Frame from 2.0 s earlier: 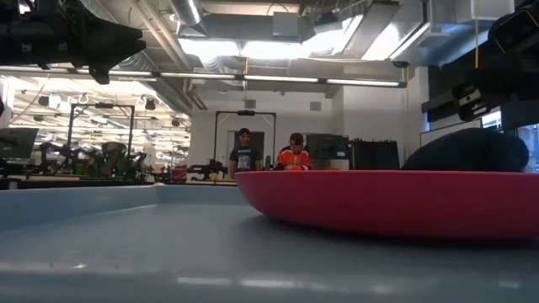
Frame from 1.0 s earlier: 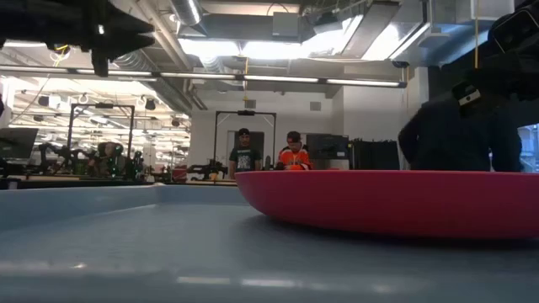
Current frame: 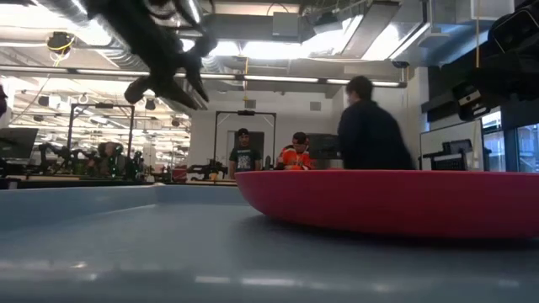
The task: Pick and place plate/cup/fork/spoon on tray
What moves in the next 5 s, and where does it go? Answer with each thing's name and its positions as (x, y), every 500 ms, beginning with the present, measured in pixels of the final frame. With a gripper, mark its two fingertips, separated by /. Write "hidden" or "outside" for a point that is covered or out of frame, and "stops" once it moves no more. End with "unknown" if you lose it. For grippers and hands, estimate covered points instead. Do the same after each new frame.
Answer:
robot's left gripper: (203, 109)/(213, 102) (170, 154)/(184, 153) (172, 159)/(186, 156) (169, 158)/(183, 155) (146, 178)/(161, 177) (156, 188)/(170, 187) (156, 198)/(170, 197) (154, 203)/(168, 202) (159, 200)/(173, 200) stops

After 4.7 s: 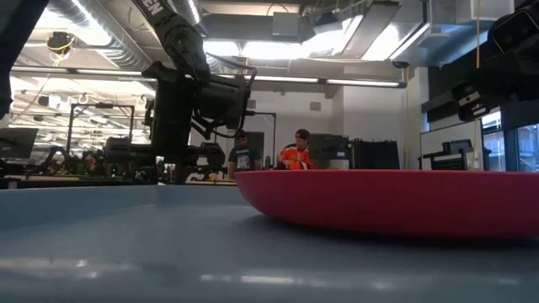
metal spoon with orange handle: (165, 185) (165, 185) (165, 185) (165, 185) (165, 185) (162, 185) (165, 183) (200, 164) (258, 139) (275, 138) (235, 138)
robot's left gripper: (158, 203)/(172, 202) (165, 204)/(177, 202) (164, 204)/(177, 203) (159, 207)/(172, 205) (154, 208)/(167, 207) (155, 209)/(166, 208) (161, 206)/(163, 206) (195, 176)/(196, 176) (261, 147)/(263, 146) (305, 144)/(307, 144) (244, 142)/(247, 142)

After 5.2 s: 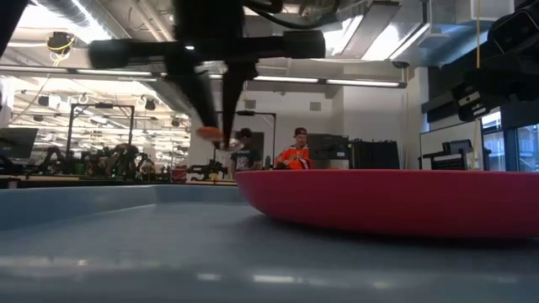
metal spoon with orange handle: (219, 139) (162, 180) (121, 218) (131, 223) (142, 225) stops
robot's left gripper: (222, 152)/(225, 152) (168, 198)/(172, 198) (138, 230)/(143, 229) (140, 230)/(147, 230) (159, 228)/(168, 227) (161, 227)/(170, 226) (150, 229)/(174, 226) (158, 202)/(182, 199) (223, 129)/(240, 126) (361, 168)/(382, 160) (338, 177)/(365, 167)

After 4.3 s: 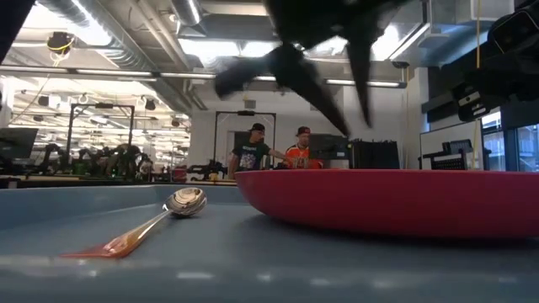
red plate: (406, 203) (403, 203) (400, 204) (397, 205) (393, 206) (392, 206) (392, 206) (404, 209) (407, 210) (408, 210) (418, 202)
robot's left gripper: (362, 133)/(379, 126) (342, 176)/(367, 167) (346, 171)/(378, 157) (410, 133)/(456, 107) (276, 107)/(294, 101) (285, 142)/(297, 139) (295, 176)/(306, 174) (322, 177)/(333, 173) (324, 172)/(336, 168) (322, 174)/(334, 170) (325, 180)/(337, 175)

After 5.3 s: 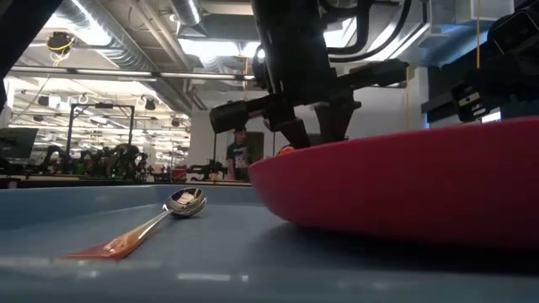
red plate: (432, 191) (438, 207) (440, 213) (440, 213) (445, 213) (449, 214) (451, 214) (451, 214) (449, 214) (445, 214) (431, 214)
robot's left gripper: (326, 182)/(340, 178) (349, 126)/(360, 119) (391, 139)/(401, 132) (420, 120)/(431, 111) (387, 173)/(399, 166) (379, 190)/(392, 184) (376, 127)/(389, 121) (364, 123)/(382, 116) (342, 174)/(363, 168) (309, 186)/(332, 182) (272, 198)/(297, 195)

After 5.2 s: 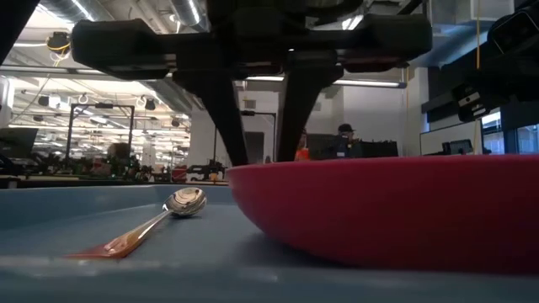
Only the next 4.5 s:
robot's left gripper: (258, 200)/(282, 198) (251, 192)/(276, 191) (255, 134)/(274, 132) (254, 80)/(270, 76) (97, 72)/(114, 72) outside outside outside outside outside

